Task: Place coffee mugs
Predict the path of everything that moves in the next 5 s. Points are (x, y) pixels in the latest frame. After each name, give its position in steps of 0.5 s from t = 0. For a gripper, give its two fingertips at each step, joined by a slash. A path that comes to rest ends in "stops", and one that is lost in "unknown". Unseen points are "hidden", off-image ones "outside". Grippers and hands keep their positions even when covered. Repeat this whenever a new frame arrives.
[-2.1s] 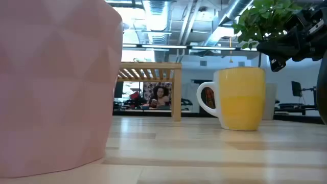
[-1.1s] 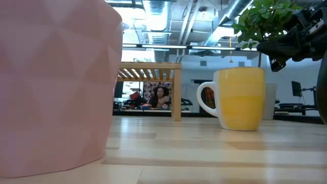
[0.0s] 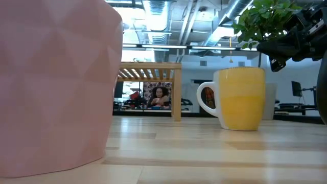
robot's left gripper: (91, 48)/(91, 48) (91, 48)/(91, 48) (91, 48)/(91, 48) (88, 22)/(88, 22) outside (80, 15)/outside (75, 66)/(81, 53) (68, 89)/(73, 84) (81, 54)/(81, 53) (108, 13)/(108, 13) (96, 43)/(96, 43)

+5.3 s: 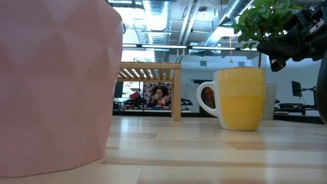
robot's left gripper: (96, 48)/(96, 48) (95, 49)/(95, 49) (92, 57)/(92, 57) (88, 57)/(93, 56) (102, 33)/(109, 29) outside outside outside outside outside outside
robot's right gripper: (258, 49)/(257, 51) (258, 49)/(257, 50) (258, 49)/(257, 50) (258, 49)/(257, 50) (258, 49)/(257, 50) (258, 49)/(256, 50) outside outside (228, 1)/(228, 4) (233, 34)/(238, 49) (242, 57)/(250, 69)

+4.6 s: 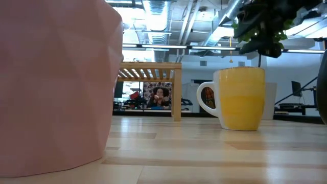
yellow mug with white handle: (236, 99) (236, 99) (231, 92) (203, 52) (171, 12) (172, 52) (171, 54) stops
robot's left gripper: outside outside outside outside outside outside outside outside outside outside (170, 30)/(169, 31)
robot's right gripper: (235, 39)/(240, 54) (241, 63)/(249, 74) (239, 89)/(249, 95) (202, 42)/(202, 43) (179, 15)/(179, 15) (180, 53)/(181, 53) (177, 54)/(180, 55) (171, 50)/(177, 53) (174, 47)/(180, 50) (183, 25)/(188, 28) (187, 9)/(192, 14)

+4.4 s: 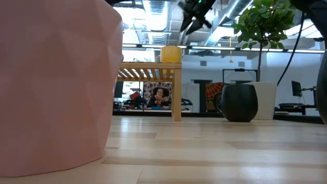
yellow mug with white handle: (170, 55) (170, 55) (169, 55) (166, 55) (153, 45) (140, 40) (135, 44) (132, 49) (129, 53) stops
robot's left gripper: outside (168, 25)/(168, 24) (170, 44)/(169, 47) (166, 54)/(165, 56) (161, 44)/(160, 44) (137, 38)/(137, 38) (129, 39)/(129, 39) (126, 46)/(126, 46) (121, 52)/(121, 52) (125, 52)/(124, 52) (126, 52)/(125, 52)
robot's right gripper: (180, 31)/(185, 34) (188, 9)/(193, 14) (185, 10)/(190, 15) stops

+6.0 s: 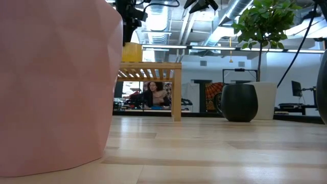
rounded black mug: (324, 89) (324, 89) (324, 89) (324, 89) (324, 89) (324, 89) (324, 89) (324, 89) (322, 82) (299, 71) (245, 61)
robot's left gripper: (129, 43)/(125, 43) (132, 20)/(131, 22) outside outside outside stops
robot's right gripper: (184, 8)/(189, 13) (184, 8)/(189, 13) (193, 13)/(196, 19) outside/(196, 6) outside outside outside outside outside outside (200, 5)/(201, 6)

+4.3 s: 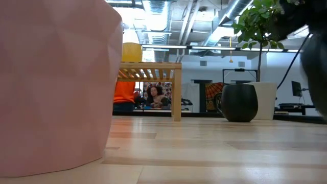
rounded black mug: (320, 76) (267, 65) (213, 55) (170, 47) (167, 51) (165, 53) stops
robot's right gripper: outside outside (185, 33)/(186, 34) (181, 53)/(182, 53) (175, 55)/(178, 56) (173, 53)/(176, 54) (170, 47)/(177, 50) (179, 24)/(185, 28) (197, 9)/(200, 16) outside/(202, 5) outside/(201, 6)

